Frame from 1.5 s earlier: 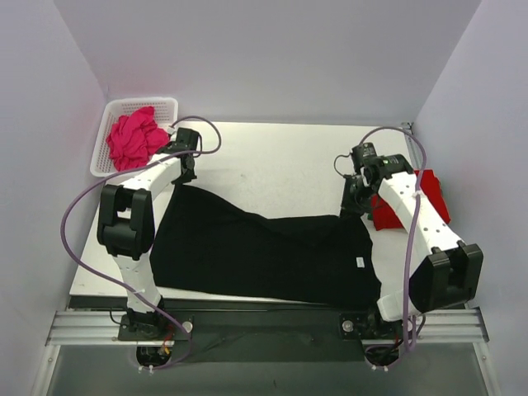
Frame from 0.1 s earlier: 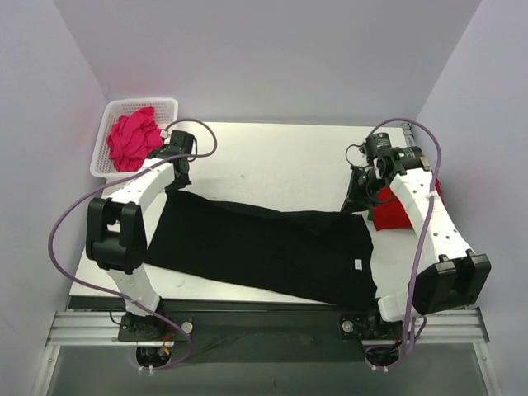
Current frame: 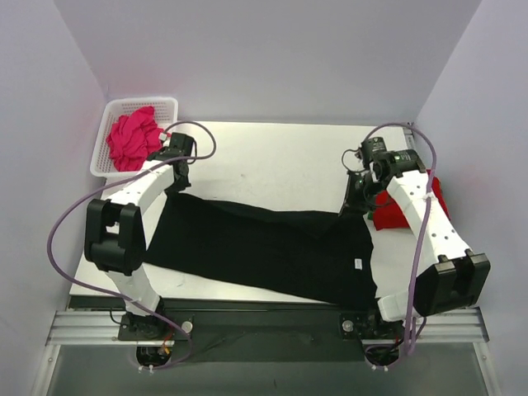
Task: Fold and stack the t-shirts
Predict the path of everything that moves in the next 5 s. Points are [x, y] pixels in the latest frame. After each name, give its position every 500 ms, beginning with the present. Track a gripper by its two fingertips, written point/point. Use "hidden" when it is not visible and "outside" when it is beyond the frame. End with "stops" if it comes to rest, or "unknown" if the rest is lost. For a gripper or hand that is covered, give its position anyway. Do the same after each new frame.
robot's left gripper: [174, 190]/[174, 190] [170, 211]/[170, 211] [158, 221]/[168, 217] [162, 214]/[173, 209] [178, 222]/[187, 215] [176, 221]/[185, 214] [177, 220]/[187, 214] stops
robot's right gripper: [341, 217]/[341, 217] [337, 240]/[337, 240] [335, 249]/[335, 249] [333, 257]/[333, 257] [332, 260]/[332, 260] [337, 254]/[349, 256] [288, 257]/[300, 254] [286, 263]/[295, 261] [301, 264]/[311, 262] [304, 264]/[309, 263] [308, 268]/[308, 268]

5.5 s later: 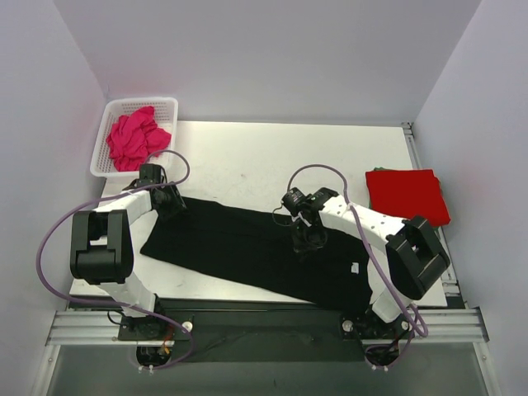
robot's left gripper: [180, 218]/[189, 212] [180, 218]/[189, 212] [179, 218]/[189, 212] [176, 218]/[186, 211] [172, 219]/[183, 212] [178, 210]/[188, 203] [178, 214]/[187, 207] [174, 218]/[184, 209] [173, 207]/[188, 198] [198, 214]/[213, 207] [195, 215]/[210, 207]
robot's right gripper: [300, 261]/[300, 261] [279, 257]/[279, 257] [270, 266]/[270, 266] [286, 241]/[302, 242] [338, 227]/[353, 233] [346, 227]/[360, 233] [353, 231]/[353, 231] [354, 229]/[354, 229] [341, 212]/[356, 218] [324, 232]/[339, 237] [322, 231]/[337, 237]

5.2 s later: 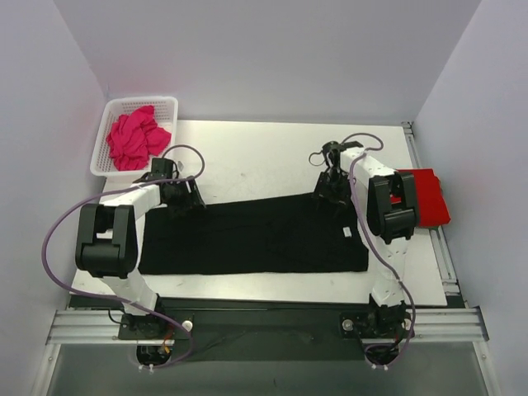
black t-shirt: [257, 236] [259, 229] [259, 229] [260, 222] [261, 215] [263, 210] [268, 214] [268, 214] [272, 210] [281, 205] [288, 211]
robot's left gripper: [189, 216]/[206, 209] [190, 213]/[207, 208] [195, 223]/[213, 218] [195, 227]/[213, 222] [199, 227]/[216, 222] [208, 243]/[225, 239] [220, 253]/[237, 248] [226, 254]/[244, 249] [237, 253]/[255, 247] [262, 248]/[280, 242] [286, 259]/[304, 255]
robot's right gripper: [319, 212]/[334, 217] [319, 184]/[334, 188] [304, 224]/[320, 229] [304, 222]/[319, 227] [307, 183]/[320, 189] [307, 176]/[320, 183] [308, 190]/[322, 197] [310, 195]/[324, 202] [304, 178]/[317, 186] [305, 165]/[316, 175] [311, 158]/[322, 169]

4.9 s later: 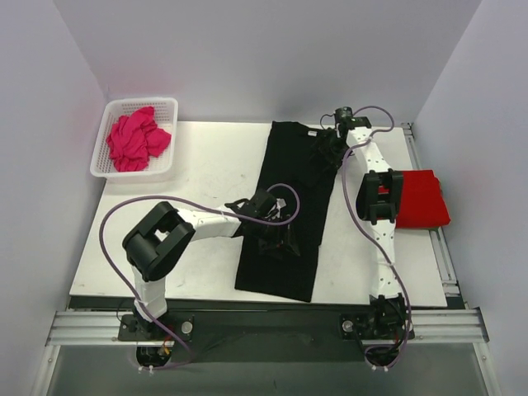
robot's left gripper: [282, 257]/[300, 252] [298, 253]/[316, 251] [240, 249]/[261, 246] [223, 281]/[244, 277] [228, 286]/[248, 283] [231, 287]/[250, 285] [243, 288]/[255, 287] [242, 288]/[245, 288] [230, 288]/[238, 288] [234, 283]/[248, 283] [239, 287]/[244, 288]
robot's right gripper: [311, 159]/[322, 169] [314, 159]/[327, 170] [318, 195]/[335, 204] [308, 282]/[326, 287] [314, 299]/[325, 304] [315, 303]/[323, 306] [317, 304]/[322, 306] stops

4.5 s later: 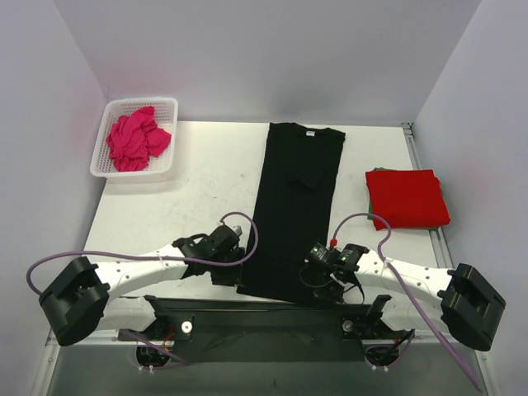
black t-shirt: [292, 213] [292, 213] [292, 213] [291, 214] [290, 219] [290, 223] [292, 213] [295, 203] [296, 198] stops
robot's left gripper: [234, 284]/[248, 284] [238, 288]/[243, 288] [237, 288]/[238, 288] [239, 285]/[240, 286] [231, 294]/[232, 294] [234, 288]/[235, 288] [252, 245]/[252, 245] [260, 212]/[260, 212] [261, 195]/[262, 195] [258, 197]/[263, 194] [247, 201]/[260, 195]
robot's right gripper: [319, 306]/[319, 306] [319, 306]/[319, 306] [319, 306]/[319, 306] [319, 304]/[319, 304] [317, 312]/[317, 312] [316, 306]/[316, 306] [328, 265]/[328, 265] [334, 225]/[334, 225] [333, 204]/[333, 204] [330, 199]/[331, 199] [327, 194]/[341, 200]

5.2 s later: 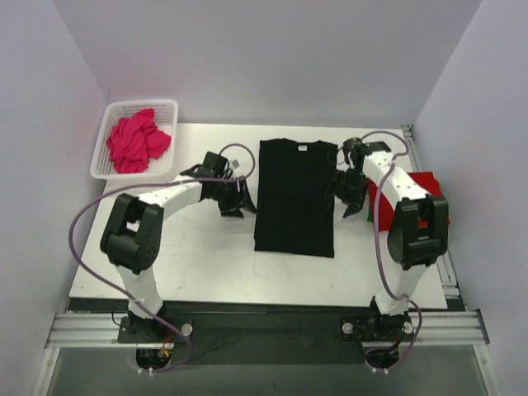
black t-shirt: [296, 197] [296, 196] [296, 196] [296, 196] [296, 196] [296, 197] [295, 204] [289, 219] [284, 229] [290, 224] [290, 220]
robot's left gripper: [243, 214]/[257, 209] [247, 242]/[262, 239] [247, 243]/[261, 241] [251, 246]/[261, 244] [258, 249]/[262, 248] [259, 248]/[259, 248] [253, 250]/[253, 250] [242, 265]/[242, 265] [240, 263]/[240, 263] [250, 232]/[250, 232] [248, 216]/[248, 216]
robot's right gripper: [328, 209]/[341, 215] [327, 251]/[337, 256] [329, 255]/[333, 257] [329, 256]/[331, 257] [329, 256]/[330, 256] [332, 256]/[333, 256] [333, 256]/[333, 256] [334, 270]/[335, 270] [334, 257]/[335, 257] [339, 216]/[340, 217] [330, 193]/[331, 194]

